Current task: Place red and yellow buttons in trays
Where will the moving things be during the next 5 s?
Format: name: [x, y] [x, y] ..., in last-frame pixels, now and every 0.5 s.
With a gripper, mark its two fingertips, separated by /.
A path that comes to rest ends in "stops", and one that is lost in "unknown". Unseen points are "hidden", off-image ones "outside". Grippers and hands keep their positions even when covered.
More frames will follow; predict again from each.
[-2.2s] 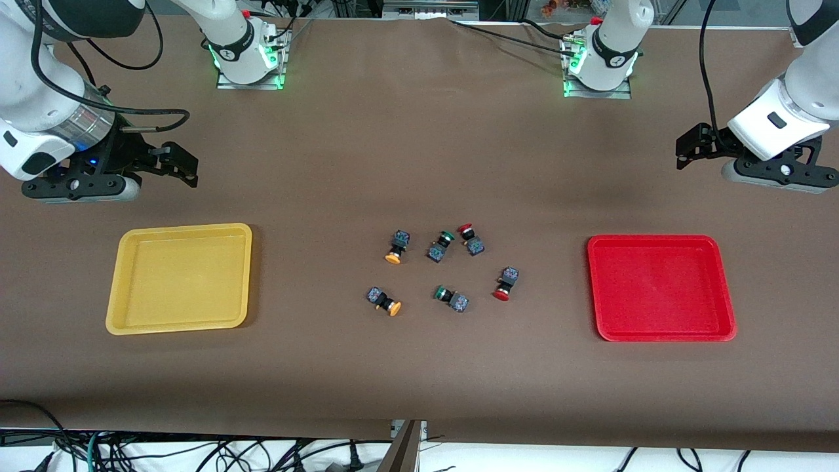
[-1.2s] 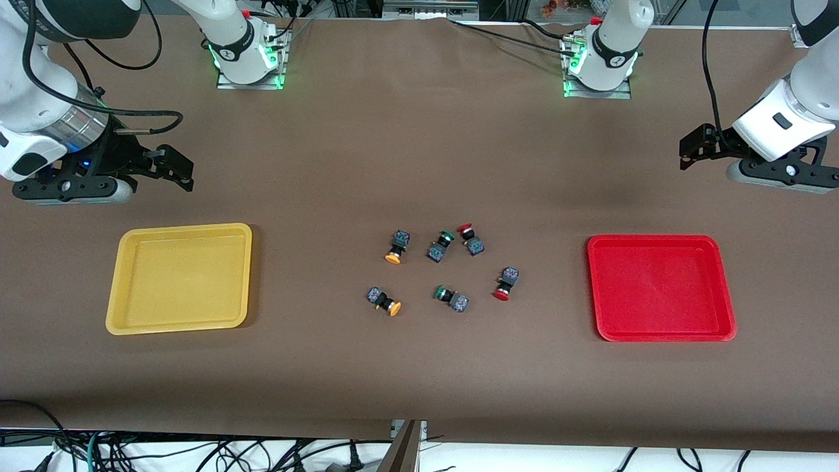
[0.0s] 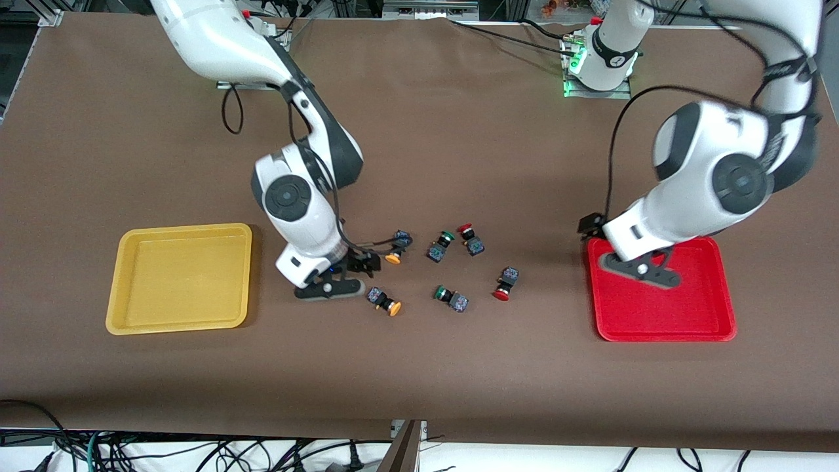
yellow push button: [383, 302] [383, 302] [383, 302] [383, 303] [364, 313] [343, 317] [195, 288] stops
robot's left gripper: [584, 237]/[625, 250] [531, 272]/[567, 287] [515, 277]/[550, 292] [505, 271]/[537, 286] [491, 270]/[522, 286] [497, 274]/[518, 285] [516, 276]/[531, 282] [600, 263]/[617, 269] [634, 271]/[649, 280] [622, 271]/[637, 280] [611, 262]/[644, 281]
robot's right gripper: [331, 279]/[369, 275] [357, 303]/[393, 293] [368, 306]/[399, 293] [370, 308]/[391, 299] [367, 311]/[382, 306] [283, 314]/[299, 305] [185, 292]/[201, 283] [183, 291]/[202, 281] [218, 276]/[254, 268] [340, 231]/[375, 237] [381, 227]/[411, 236]

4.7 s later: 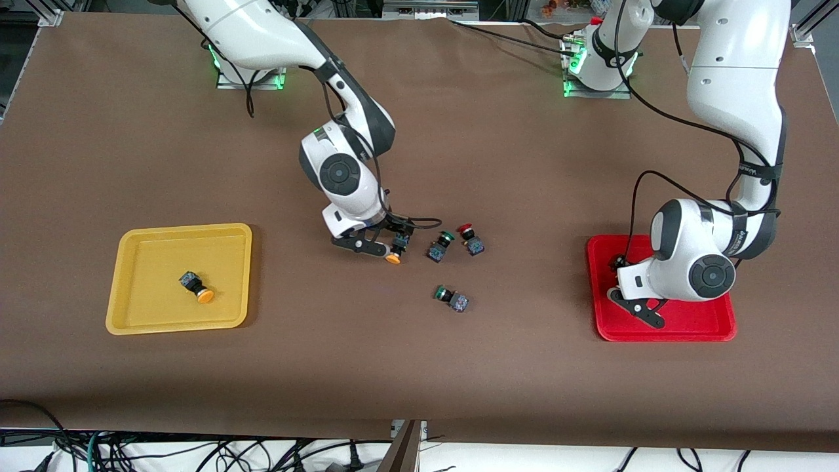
yellow push button: [397, 246] [393, 249] [373, 254] [289, 266] [225, 264] stops
red push button: [471, 239] [471, 239] [471, 239] [471, 239] hidden hidden hidden hidden hidden [671, 290] [667, 291]
robot's left gripper: [615, 269]/[639, 284] [582, 257]/[618, 269] [508, 253]/[543, 246] [461, 254]/[489, 236] [461, 250]/[486, 234] [464, 245]/[476, 238] [496, 250]/[509, 242] [560, 255]/[576, 250] [639, 264]/[655, 266] [661, 282]/[675, 290] [657, 282]/[682, 298]
robot's right gripper: [369, 225]/[402, 233] [385, 228]/[412, 236] [376, 238]/[389, 242] [279, 252]/[295, 251] [214, 250]/[229, 247] [209, 253]/[232, 249] [213, 258]/[248, 254] [217, 232]/[259, 229] [169, 181]/[216, 177] [150, 175]/[199, 171] [134, 176]/[184, 172]

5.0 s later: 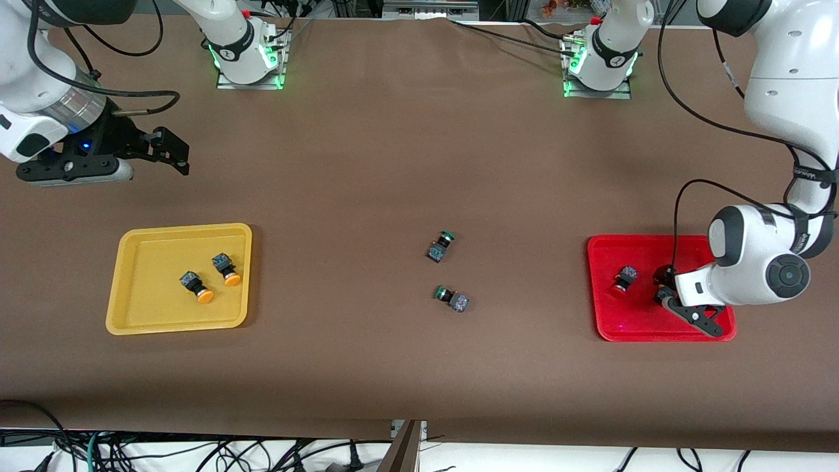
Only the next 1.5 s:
robot's left gripper: [657, 282]/[684, 298] [668, 250]/[706, 274] [683, 202]/[731, 221] [693, 192]/[747, 199]
robot's right gripper: [133, 176]/[184, 172] [113, 181]/[163, 180] [116, 186]/[166, 184] [118, 191]/[168, 189]

